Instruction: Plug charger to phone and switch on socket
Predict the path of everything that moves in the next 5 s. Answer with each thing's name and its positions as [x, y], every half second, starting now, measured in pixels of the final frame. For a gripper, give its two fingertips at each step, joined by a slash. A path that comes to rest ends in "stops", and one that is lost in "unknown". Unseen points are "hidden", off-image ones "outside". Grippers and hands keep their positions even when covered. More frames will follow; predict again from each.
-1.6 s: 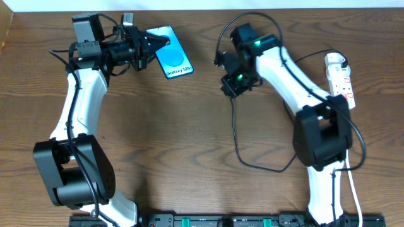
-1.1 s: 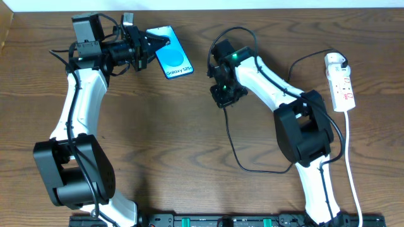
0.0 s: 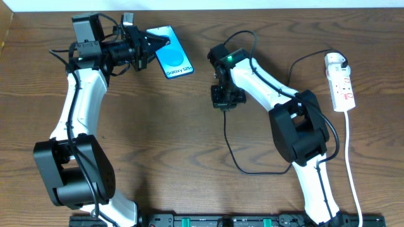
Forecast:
Galaxy phone with blue screen: [170, 52] [170, 49] [170, 46] [174, 38] [179, 30] [181, 26] [182, 25] [183, 25] [183, 25] [181, 24] [179, 24]
black charger cable: [292, 164] [288, 154] [285, 145] [273, 138] [270, 135] [268, 134] stops
left gripper: [169, 40]/[167, 44] [170, 36]/[168, 40] [171, 32]/[169, 37] [175, 24]/[173, 28] [179, 14]/[177, 18] [180, 9]/[179, 14] [181, 8]/[179, 13] stops
right gripper: [223, 109]/[227, 109] [217, 97]/[220, 98] [210, 84]/[212, 87] [201, 74]/[203, 77] [198, 71]/[200, 74] [197, 69]/[199, 72] [197, 68]/[199, 71] [196, 67]/[198, 71] [196, 67]/[198, 71] [194, 66]/[196, 69] [193, 64]/[195, 68]

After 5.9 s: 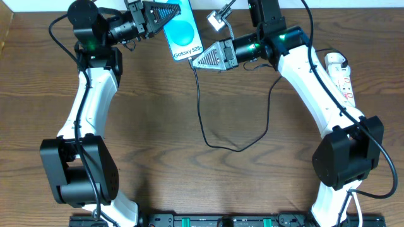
Galaxy phone with blue screen: [180, 26] [177, 23] [176, 22] [179, 27] [181, 31] [183, 33] [184, 34] [185, 36] [184, 36] [182, 34] [181, 32]
left gripper: [180, 8]/[178, 13] [177, 6]/[175, 11] [175, 5]/[174, 10] [179, 10]/[177, 15] [182, 14]/[180, 19] [185, 16]/[182, 21] [187, 18]/[184, 23] [188, 20]/[185, 25] [187, 20]/[185, 24] [185, 18]/[183, 22] [184, 15]/[181, 20]
right gripper: [192, 63]/[194, 66] [191, 59]/[193, 62] [191, 57]/[193, 61] [192, 61]/[193, 64] [192, 65]/[194, 68] [194, 66]/[196, 69] [200, 68]/[202, 71] [201, 74]/[203, 78] [194, 79]/[196, 84] [191, 78]/[193, 82] [189, 75]/[191, 79]

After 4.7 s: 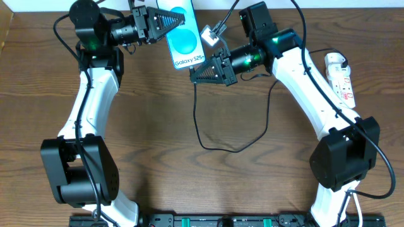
Galaxy phone with blue screen: [182, 33] [181, 31] [178, 28] [178, 26] [180, 31] [184, 49] [187, 66] [190, 85] [191, 102] [191, 106] [190, 110]
black charger cable: [266, 131] [264, 131] [263, 131] [262, 131] [262, 131] [264, 134] [266, 136] [275, 144] [282, 153] [284, 156] [286, 158]
left gripper: [184, 17]/[182, 21] [183, 14]/[181, 19] [181, 11]/[179, 16] [180, 10]/[178, 15] [182, 17]/[180, 22] [187, 37]/[184, 41] [192, 58]/[189, 61] [193, 77]/[190, 80] [194, 95]/[191, 97] [194, 98]/[190, 101] [193, 102]/[190, 105]
right gripper: [190, 77]/[192, 81] [188, 74]/[190, 78] [187, 71]/[188, 75] [186, 66]/[188, 70] [193, 64]/[195, 68] [211, 67]/[214, 71] [230, 69]/[232, 73] [231, 79]/[234, 83] [238, 78]/[241, 81] stops

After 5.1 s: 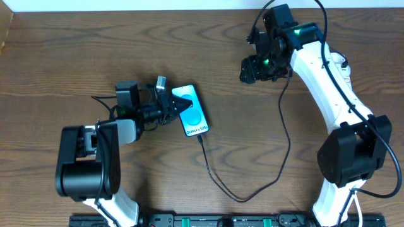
Galaxy phone with blue screen: [190, 110] [189, 115] [189, 118] [188, 119] [188, 119] [186, 119] [182, 121] [179, 123] [178, 122] [176, 121] [174, 120]
left gripper: [193, 103]/[189, 105] [192, 107]/[188, 110] [191, 110]/[187, 114] [192, 107]/[185, 117] [192, 105]/[182, 120] [190, 104]/[179, 123] [188, 105]/[174, 125] [185, 106]/[169, 127] [183, 106]/[167, 126] [179, 106]/[163, 125] [174, 108]/[157, 124]

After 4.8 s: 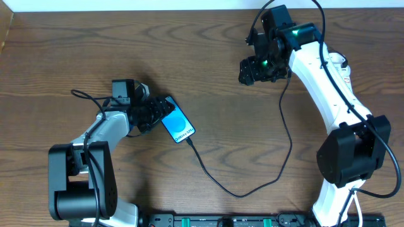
left gripper: [174, 106]/[158, 125] [173, 111]/[157, 122] [169, 106]/[154, 115] [164, 101]/[151, 108] stops
right gripper: [239, 79]/[242, 83] [239, 79]/[242, 83] [240, 79]/[243, 83] [240, 79]/[243, 83] [241, 79]/[244, 83] [246, 75]/[249, 79] [298, 60]/[301, 63] [344, 59]/[347, 62] [354, 65]/[356, 68] [357, 71]/[359, 74] [353, 75]/[355, 77]

